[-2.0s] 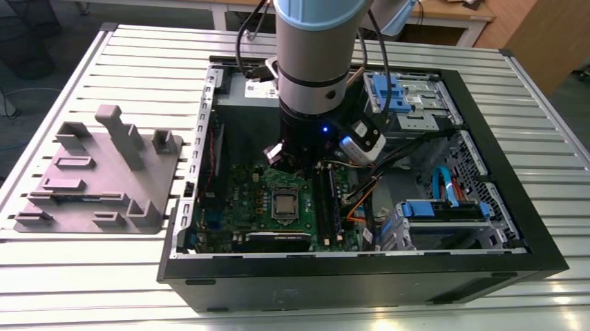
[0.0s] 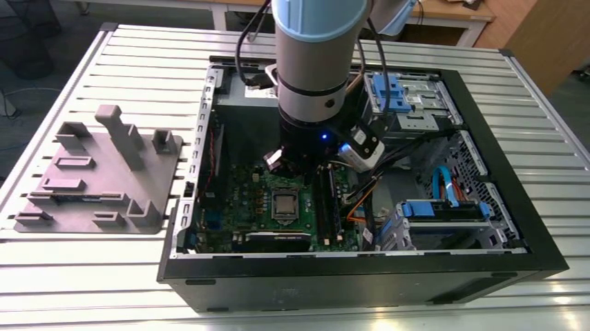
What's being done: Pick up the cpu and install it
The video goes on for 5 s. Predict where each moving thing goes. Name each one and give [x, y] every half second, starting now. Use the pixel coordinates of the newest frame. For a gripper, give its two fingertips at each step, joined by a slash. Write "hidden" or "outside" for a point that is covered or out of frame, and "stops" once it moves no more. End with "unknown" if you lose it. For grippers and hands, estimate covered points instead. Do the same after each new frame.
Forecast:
gripper: [308, 188]/[308, 188] [308, 189]/[308, 189] [307, 190]/[307, 191] [306, 192]/[305, 192] [305, 195]/[305, 195] [305, 198]/[305, 198] [305, 201]/[305, 201] [305, 204]/[305, 204] stops

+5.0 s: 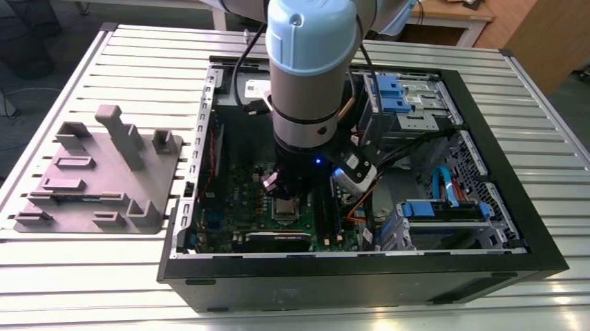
gripper: [305, 208]/[305, 209] [306, 211]/[305, 211] [306, 213]/[306, 213] [306, 214]/[306, 214] [306, 216]/[306, 216] [306, 217]/[306, 217] [306, 219]/[306, 219] [308, 220]/[308, 220] stops

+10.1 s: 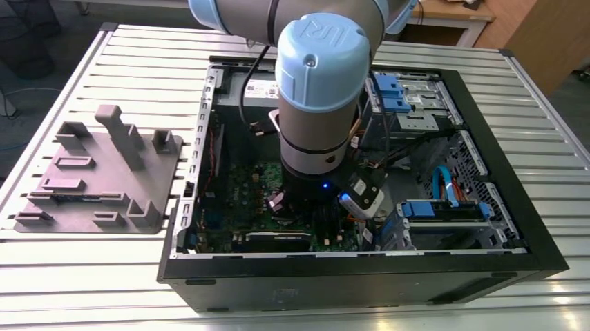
gripper: [311, 224]/[311, 224] [311, 223]/[311, 223] [312, 221]/[312, 221] [311, 221]/[311, 221] [306, 221]/[306, 221] [305, 219]/[305, 220] [305, 217]/[305, 217] [302, 215]/[301, 215] [296, 214]/[295, 214] stops

